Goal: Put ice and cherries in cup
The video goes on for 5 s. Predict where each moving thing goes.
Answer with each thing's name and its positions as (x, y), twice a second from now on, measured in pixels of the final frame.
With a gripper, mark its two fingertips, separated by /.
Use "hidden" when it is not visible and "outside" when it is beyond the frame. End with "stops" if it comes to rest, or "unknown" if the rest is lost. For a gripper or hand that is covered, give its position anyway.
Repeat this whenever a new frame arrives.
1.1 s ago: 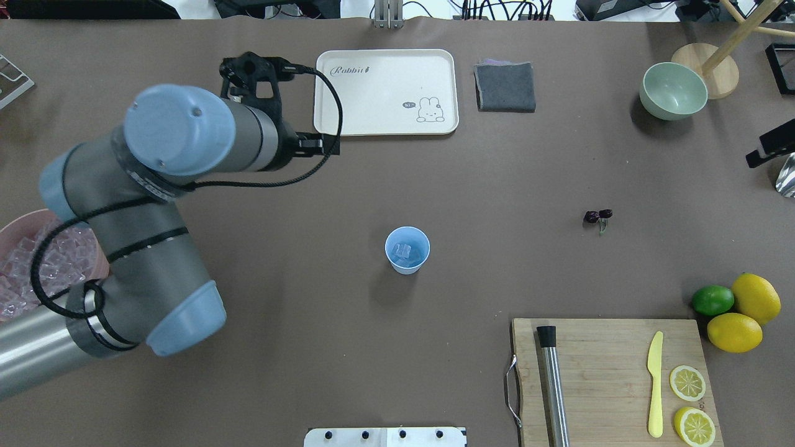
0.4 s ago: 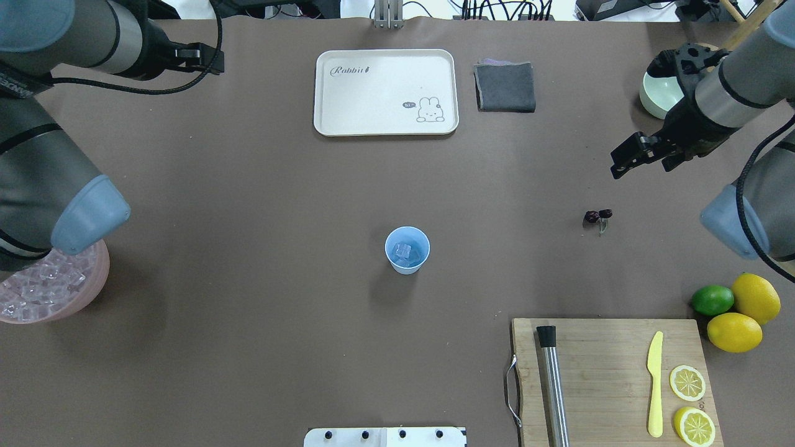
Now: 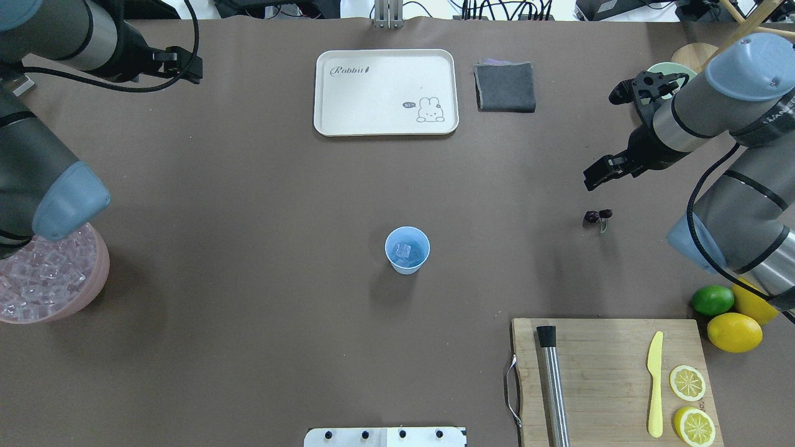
pair of dark cherries: (598, 217) (598, 217) (598, 217) (597, 217) (593, 213) (582, 208) (548, 187) (490, 203) (433, 224) (406, 236) (405, 238)
robot's left gripper: (142, 75)/(198, 77) (137, 75)/(194, 77) (137, 76)/(193, 78) (137, 78)/(194, 80) (135, 80)/(192, 82) (135, 80)/(192, 82) (135, 81)/(192, 83) (141, 89)/(196, 91) (138, 94)/(193, 95) (134, 99)/(188, 100) (134, 100)/(188, 101)
robot's right gripper: (587, 188)/(628, 175) (577, 212)/(607, 188) (592, 225)/(620, 198) (590, 226)/(618, 201) (594, 221)/(604, 213) (589, 212)/(594, 208) (553, 182)/(558, 178) (509, 178)/(515, 176) (442, 228)/(448, 225) (410, 238)/(416, 235) (412, 243)/(418, 240)

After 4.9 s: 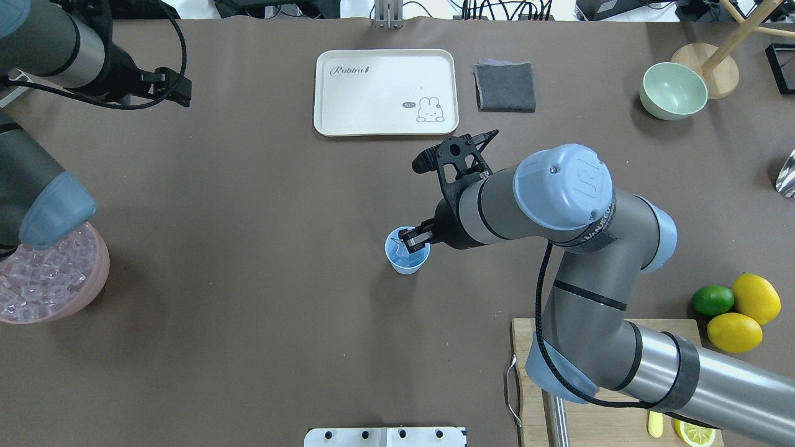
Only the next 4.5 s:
pair of dark cherries: (405, 236) (406, 245) (408, 254) stops
robot's left gripper: (134, 100)/(188, 101) (137, 103)/(191, 104) (133, 105)/(187, 106) (61, 103)/(116, 111) outside outside outside outside outside outside
robot's right gripper: (411, 240)/(418, 237) (410, 250)/(418, 246) (398, 249)/(439, 234) (474, 191)/(521, 186) (626, 183)/(672, 180) outside outside outside stops

